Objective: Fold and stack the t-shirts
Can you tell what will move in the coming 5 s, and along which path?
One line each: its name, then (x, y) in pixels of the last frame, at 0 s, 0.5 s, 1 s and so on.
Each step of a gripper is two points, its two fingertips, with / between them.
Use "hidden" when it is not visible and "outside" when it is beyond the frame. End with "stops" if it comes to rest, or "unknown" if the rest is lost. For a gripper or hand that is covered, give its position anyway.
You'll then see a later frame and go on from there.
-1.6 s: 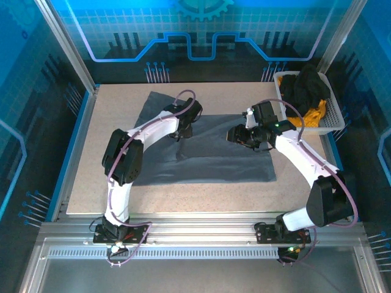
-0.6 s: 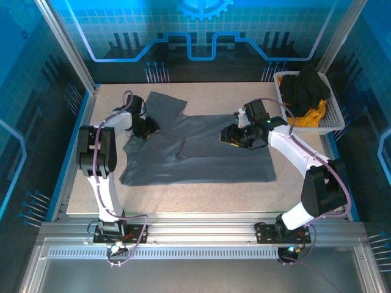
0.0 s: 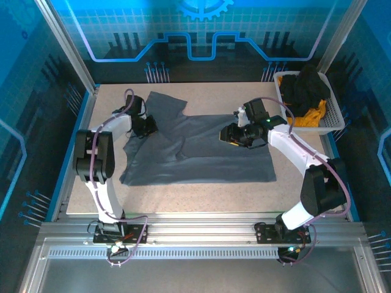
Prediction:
dark grey t-shirt: (194, 145) (194, 145) (194, 146) (191, 148) (184, 154) (183, 155) (183, 155) (183, 155) (183, 155) (184, 155) (186, 153)
robot's left gripper: (155, 131)/(156, 131) (145, 132)/(156, 128) (146, 153)/(151, 150) (147, 173)/(151, 169) (133, 178)/(139, 172) (131, 114)/(136, 108) (133, 103)/(138, 96) (141, 104)/(146, 98) (144, 106)/(145, 106) (155, 103)/(155, 103) (152, 100)/(152, 100)
robot's right gripper: (221, 139)/(228, 141) (221, 138)/(228, 141) (240, 154)/(245, 156) (238, 176)/(245, 177) (226, 177)/(236, 179) (228, 118)/(238, 122) (228, 115)/(237, 119) (227, 118)/(236, 122) (232, 117)/(241, 121) (246, 116)/(254, 119) (246, 121)/(250, 122)

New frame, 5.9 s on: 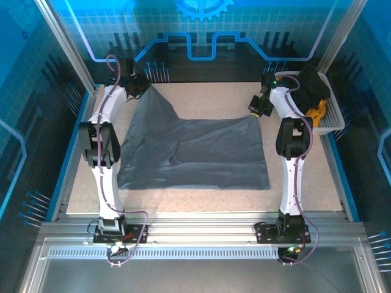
dark grey t-shirt: (189, 149) (191, 157) (192, 164) (193, 165) (193, 165) (193, 165) (193, 163) (193, 161) (194, 154) (194, 145) (194, 145)
robot's left gripper: (148, 86)/(148, 86) (139, 107)/(139, 107) (125, 158)/(125, 158) (123, 166)/(123, 166) (124, 177)/(124, 176) (125, 179)/(126, 178) (125, 158)/(128, 153) (137, 148)/(138, 146) (135, 130)/(139, 124) (154, 130)/(162, 124) (158, 141)/(166, 136)
robot's right gripper: (253, 114)/(253, 114) (258, 120)/(258, 120) (264, 150)/(264, 150) (265, 152)/(265, 152) (265, 157)/(270, 158) (259, 153)/(264, 154) (252, 153)/(256, 154) (251, 148)/(255, 150) (246, 124)/(252, 127) (215, 113)/(224, 117) (211, 121)/(220, 125)

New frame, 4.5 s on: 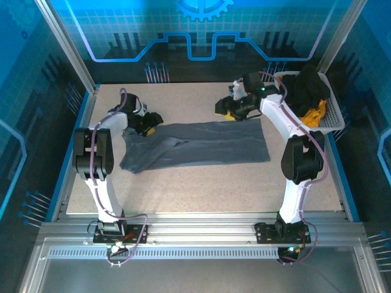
robot's left gripper: (154, 130)/(162, 123) (158, 141)/(166, 136) (167, 148)/(175, 144) (175, 162)/(183, 157) (159, 149)/(168, 144) (161, 158)/(169, 154) (167, 168)/(175, 164) (153, 159)/(163, 155) (158, 162)/(167, 158) (170, 177)/(179, 173) (164, 157)/(170, 153)
robot's right gripper: (215, 113)/(224, 117) (211, 121)/(220, 125) (213, 123)/(222, 127) (215, 125)/(223, 129) (212, 125)/(221, 129) (210, 124)/(219, 128) (210, 125)/(218, 128) (206, 127)/(215, 130) stops

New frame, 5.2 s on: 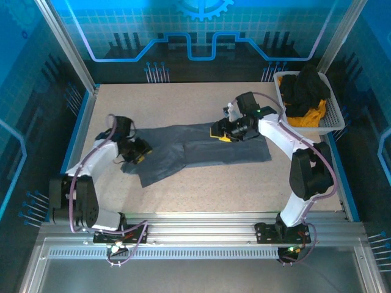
dark grey t-shirt: (194, 148) (194, 148) (194, 148) (194, 148) (194, 147) (195, 146) (195, 146) (196, 146) (197, 146) (201, 145) (203, 142)
robot's left gripper: (144, 158)/(150, 152) (133, 159)/(139, 153) (133, 160)/(138, 156) (136, 156)/(136, 156) (133, 141)/(133, 141) (134, 135)/(134, 135) (126, 141)/(132, 136) (147, 147)/(152, 142) (155, 140)/(160, 135) (185, 104)/(189, 98) (190, 102)/(195, 94)
robot's right gripper: (211, 135)/(219, 138) (221, 148)/(229, 151) (222, 151)/(230, 155) (223, 154)/(230, 158) (227, 158)/(233, 161) (228, 159)/(234, 161) (230, 152)/(237, 154) (246, 132)/(253, 134) (247, 143)/(254, 144) (221, 181)/(228, 182) (217, 165)/(228, 169)

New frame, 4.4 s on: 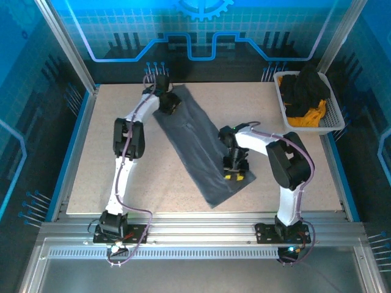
dark grey t-shirt: (201, 145) (203, 143) (205, 141) (204, 142) (204, 142) (202, 134) (201, 122) (201, 119) (201, 118) (201, 117) (202, 115)
robot's left gripper: (174, 110)/(178, 105) (194, 102)/(199, 94) (179, 147)/(187, 139) (181, 201)/(191, 195) (188, 197)/(189, 197) (185, 187)/(185, 187) (183, 128)/(183, 127) (183, 119)/(187, 112) (172, 151)/(177, 141) (179, 153)/(181, 148) (183, 137)/(183, 137)
robot's right gripper: (230, 179)/(237, 179) (212, 170)/(222, 174) (233, 181)/(244, 185) (235, 188)/(238, 189) (232, 190)/(232, 190) (228, 184)/(228, 184) (220, 129)/(220, 129) (218, 114)/(226, 120) (227, 133)/(236, 139) (221, 147)/(227, 152) (221, 133)/(221, 133)

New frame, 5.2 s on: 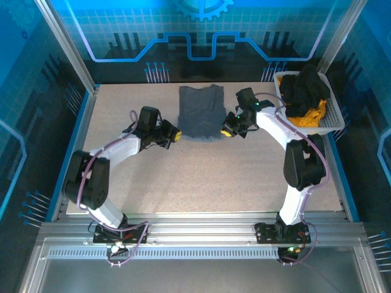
dark grey t-shirt: (202, 114) (206, 139) (208, 143) (209, 134) (209, 133) (208, 132) (185, 121) (148, 111) (136, 106) (125, 102) (125, 102)
robot's left gripper: (181, 135)/(181, 134) (179, 180)/(179, 179) (183, 143)/(184, 143) (185, 117)/(188, 111) (202, 147)/(208, 135) (220, 151)/(221, 140) (200, 135)/(200, 135) (146, 119)/(146, 118) (131, 115)/(131, 114) (127, 120)/(132, 109) (133, 111)/(146, 95)
robot's right gripper: (223, 133)/(223, 133) (231, 183)/(231, 183) (234, 150)/(234, 150) (226, 112)/(231, 118) (238, 123)/(247, 131) (243, 142)/(250, 150) (243, 138)/(250, 146) (237, 126)/(243, 133) (232, 125)/(239, 132) (229, 117)/(237, 125) (241, 103)/(257, 115)

